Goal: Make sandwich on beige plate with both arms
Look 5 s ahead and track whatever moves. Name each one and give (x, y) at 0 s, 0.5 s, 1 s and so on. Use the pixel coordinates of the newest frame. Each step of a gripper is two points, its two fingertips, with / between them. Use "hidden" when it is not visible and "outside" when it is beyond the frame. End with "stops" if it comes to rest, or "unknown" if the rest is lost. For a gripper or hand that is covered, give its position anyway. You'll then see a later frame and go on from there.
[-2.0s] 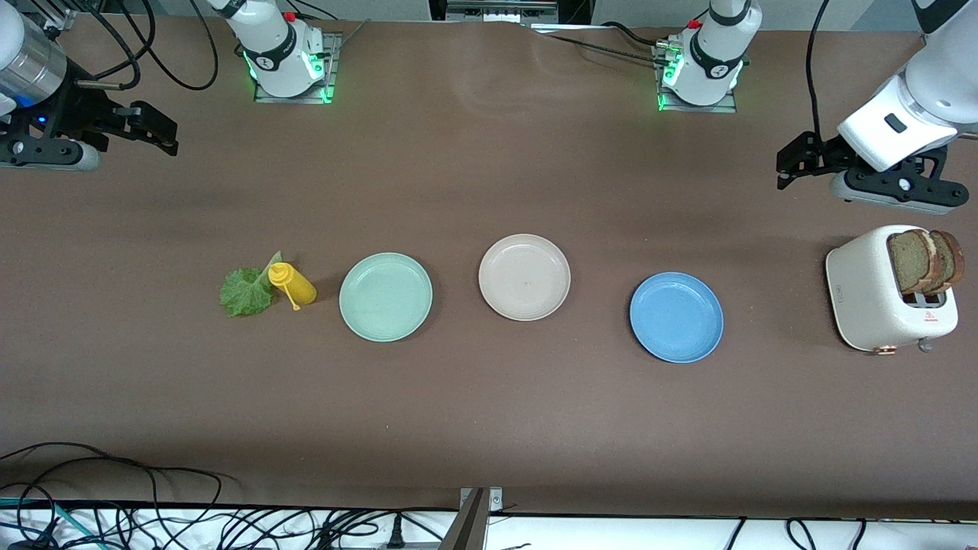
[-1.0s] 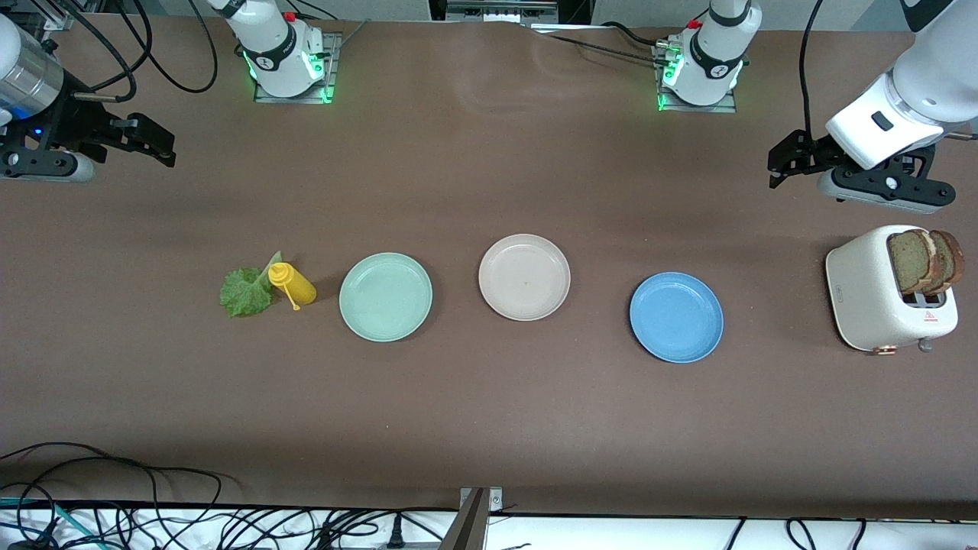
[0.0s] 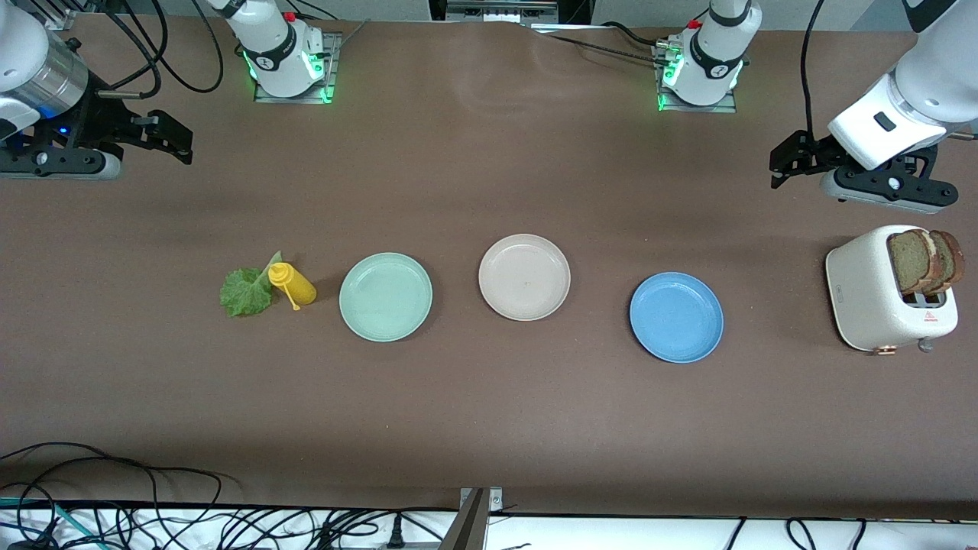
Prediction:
robot's left gripper: (776, 182)/(837, 195) (773, 182)/(835, 195) (771, 181)/(833, 194) (771, 181)/(832, 194) (771, 181)/(833, 194) (771, 181)/(833, 195) (770, 181)/(832, 195) (768, 181)/(830, 194) (768, 181)/(830, 194) (782, 192)/(842, 203) (860, 214)/(918, 213)
robot's right gripper: (123, 158)/(186, 159) (125, 164)/(188, 165) (125, 165)/(188, 166) (124, 169)/(186, 170) (125, 170)/(187, 172) (127, 172)/(188, 174) (126, 173)/(187, 176) (127, 177)/(187, 179) (109, 187)/(168, 189) (120, 219)/(175, 220) (134, 249)/(183, 252)

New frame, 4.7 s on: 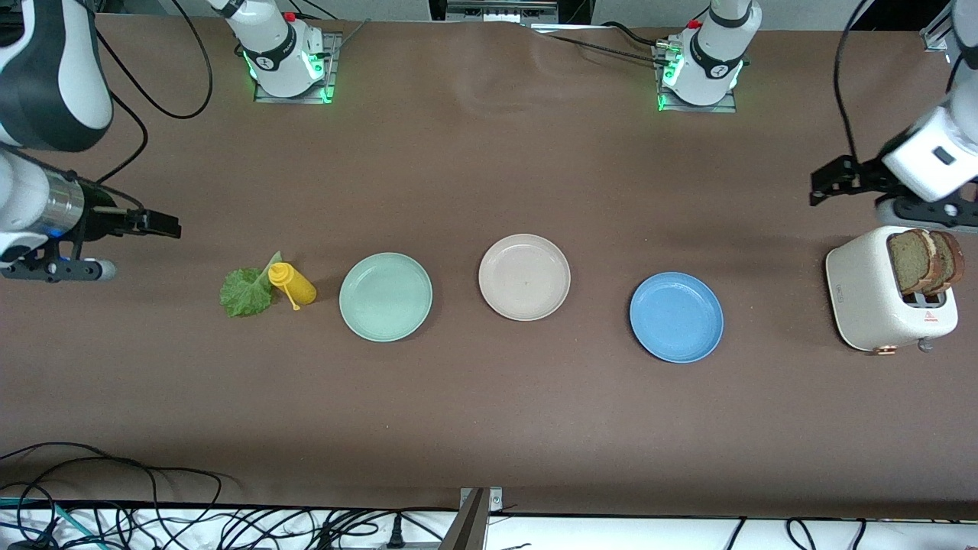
green lettuce leaf: (249, 289) (249, 289) (249, 289) (249, 289) (249, 289) (249, 289) (252, 289) (255, 286) (240, 279) (253, 266) (274, 252)
brown bread slice: (914, 264) (914, 264) (914, 264) (914, 264) (914, 264) (913, 262) (914, 254) (860, 244) (713, 237) (634, 249) (573, 265)
robot's left gripper: (814, 200)/(874, 206) (879, 225)/(936, 222) (892, 250)/(942, 248) (898, 254)/(948, 252) (891, 255)/(929, 253) (906, 253)/(914, 253) (940, 231)/(947, 231) (889, 226)/(896, 227) (727, 219)/(731, 221) (617, 237)/(620, 239) (574, 255)/(577, 257)
robot's right gripper: (124, 231)/(176, 233) (144, 255)/(189, 260) (173, 270)/(209, 280) (203, 272)/(238, 288) (225, 278)/(259, 294) (236, 278)/(269, 294) (241, 279)/(269, 293) (252, 287)/(256, 289) (226, 281)/(228, 282) (197, 270)/(200, 271) (229, 251)/(232, 252)

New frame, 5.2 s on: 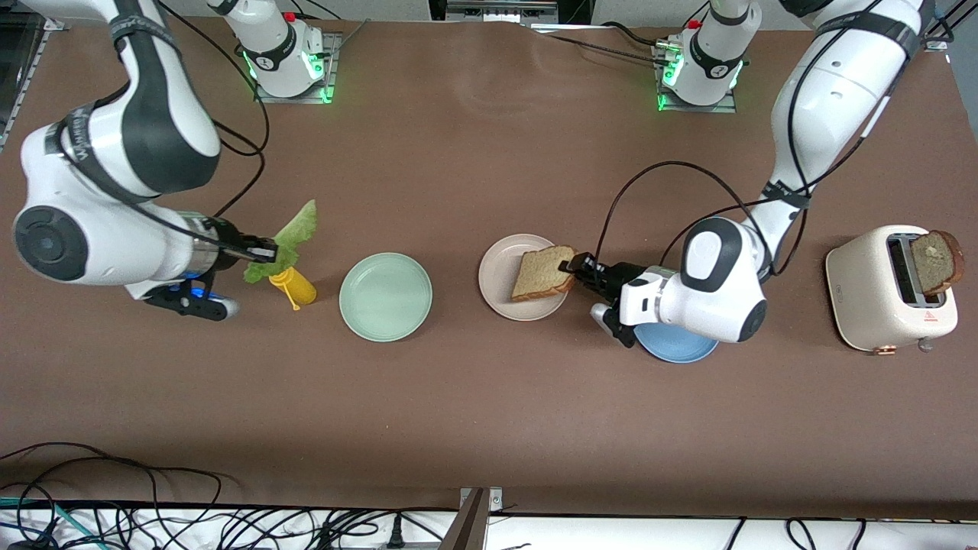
green lettuce leaf: (284, 244) (330, 249) (375, 254) (419, 261) (460, 270) (501, 279) (531, 286) (534, 296) (530, 304) stops
robot's left gripper: (562, 264)/(564, 267) (546, 267)/(550, 272) (558, 269)/(575, 292) (606, 270)/(626, 299) (684, 246)/(719, 275) (745, 209)/(798, 228) (774, 188)/(835, 201) (806, 197)/(870, 204) (788, 186)/(850, 192) stops
robot's right gripper: (265, 245)/(268, 245) (323, 240)/(326, 241) (376, 248)/(378, 249) (405, 252)/(407, 254) (453, 264)/(454, 265) (501, 272)/(502, 273) (526, 279)/(527, 281) (528, 278)/(533, 283) (504, 263)/(529, 289) (455, 257)/(487, 288) (362, 244)/(405, 270)

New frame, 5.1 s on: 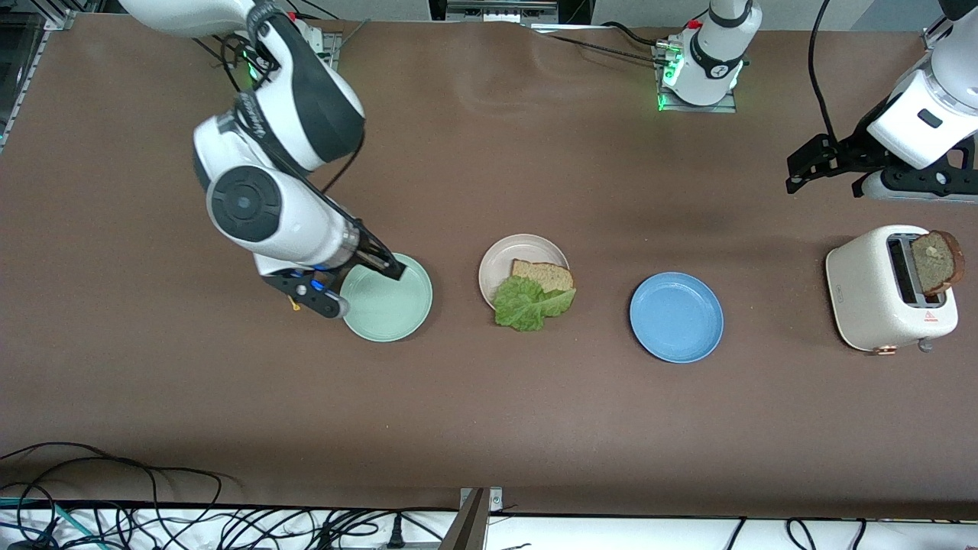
robot's right gripper: (352, 243)/(396, 268) (261, 237)/(312, 250) (215, 240)/(270, 236) (183, 252)/(231, 229) (184, 263)/(218, 230) (205, 281)/(230, 243) (229, 300)/(249, 262) (255, 309)/(273, 272) (276, 312)/(292, 276) (288, 314)/(304, 278) (298, 307)/(306, 291)

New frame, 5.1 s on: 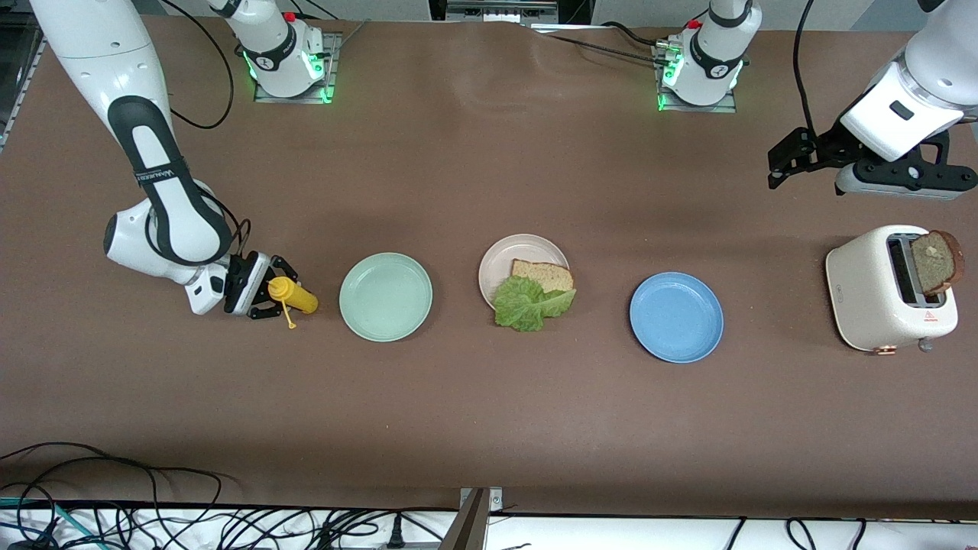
yellow mustard bottle: (293, 295) (295, 308) (309, 312) (353, 298) (394, 279) (415, 262) (436, 245) (449, 241) (460, 243) (463, 247) (438, 251)
robot's right gripper: (300, 307)/(306, 293) (297, 320)/(304, 306) (305, 317)/(314, 304) (340, 295)/(352, 285) (391, 264)/(405, 256) (422, 245)/(436, 239) (423, 235)/(436, 229) (429, 232)/(440, 227) (437, 237)/(447, 231) stops

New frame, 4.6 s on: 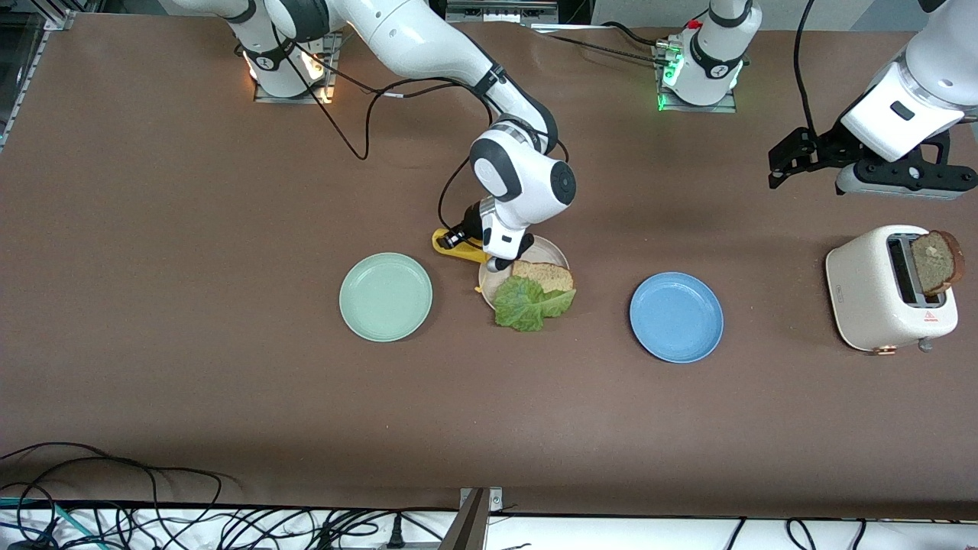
yellow mustard bottle: (463, 247) (434, 251) (395, 261) (344, 276) (293, 292) (278, 298) (286, 298) (294, 298) stops
brown bread slice: (935, 264) (935, 264) (935, 264) (935, 264) (935, 264) (935, 264) (934, 264) (934, 264) (931, 264) (938, 259) (919, 234)
robot's left gripper: (773, 182)/(834, 188) (772, 182)/(834, 188) (768, 180)/(828, 186) (809, 202)/(867, 201) (892, 223)/(950, 212) (920, 250)/(973, 243) (908, 252)/(954, 247) (917, 253)/(958, 249) (928, 253)/(935, 253) (939, 249)/(947, 248) (938, 210)/(944, 210)
robot's right gripper: (439, 243)/(448, 236) (429, 244)/(441, 237) (374, 242)/(390, 235) (294, 256)/(310, 247) (266, 290)/(280, 279) (272, 304)/(283, 292) (300, 304)/(309, 292) (298, 305)/(306, 293) (300, 304)/(308, 293) (291, 316)/(312, 288) (280, 321)/(306, 289)

